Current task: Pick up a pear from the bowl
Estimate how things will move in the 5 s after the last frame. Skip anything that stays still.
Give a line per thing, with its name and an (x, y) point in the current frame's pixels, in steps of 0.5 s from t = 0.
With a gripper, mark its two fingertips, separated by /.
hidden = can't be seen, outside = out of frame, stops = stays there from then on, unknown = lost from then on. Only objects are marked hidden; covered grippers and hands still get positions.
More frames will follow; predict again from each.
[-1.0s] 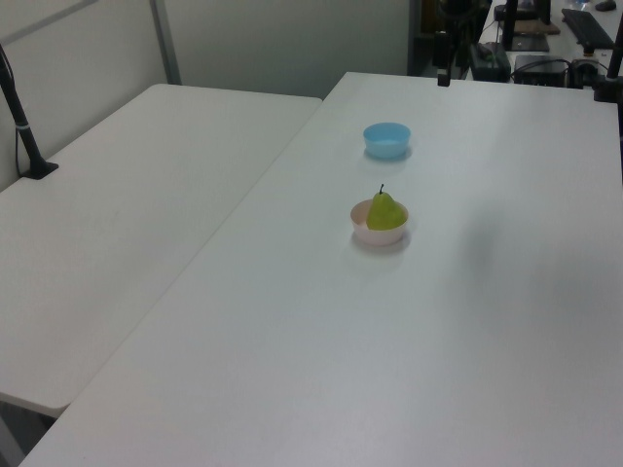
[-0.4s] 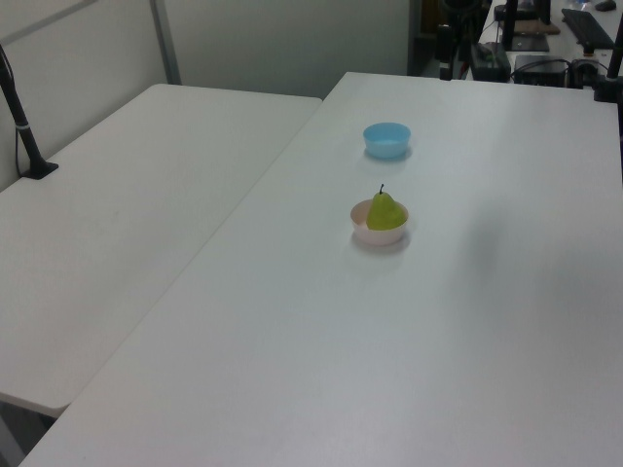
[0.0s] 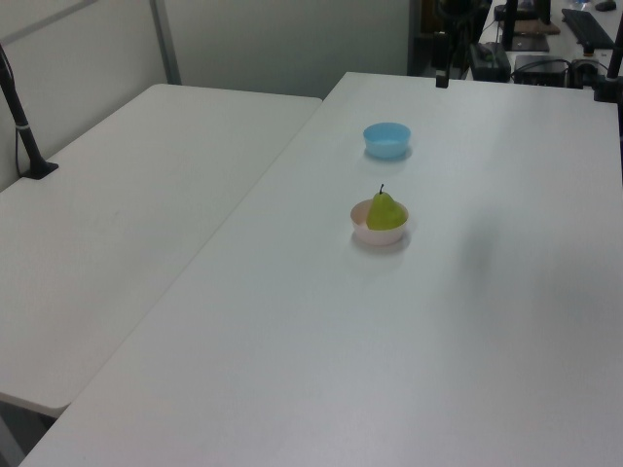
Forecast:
green pear: (386, 214) (386, 214) (386, 214) (386, 214) (386, 214) (386, 214) (386, 214) (385, 214) (383, 192) (394, 156) (404, 148)
gripper: (457, 69)/(442, 88) (434, 111)/(423, 133) (415, 151)/(404, 174) (402, 182)/(392, 206) (396, 193)/(387, 217) (390, 201)/(382, 223) (390, 206)/(382, 226) (388, 209)/(382, 225) (385, 187)/(379, 203) (398, 150)/(390, 164) (408, 143)/(400, 156)

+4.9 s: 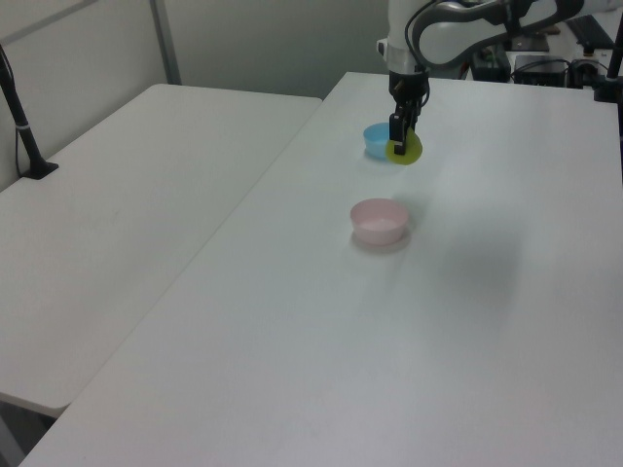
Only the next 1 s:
green pear: (404, 146) (403, 161) (403, 167)
gripper: (408, 141)/(400, 154) (407, 156)/(399, 169) (408, 163)/(399, 178)

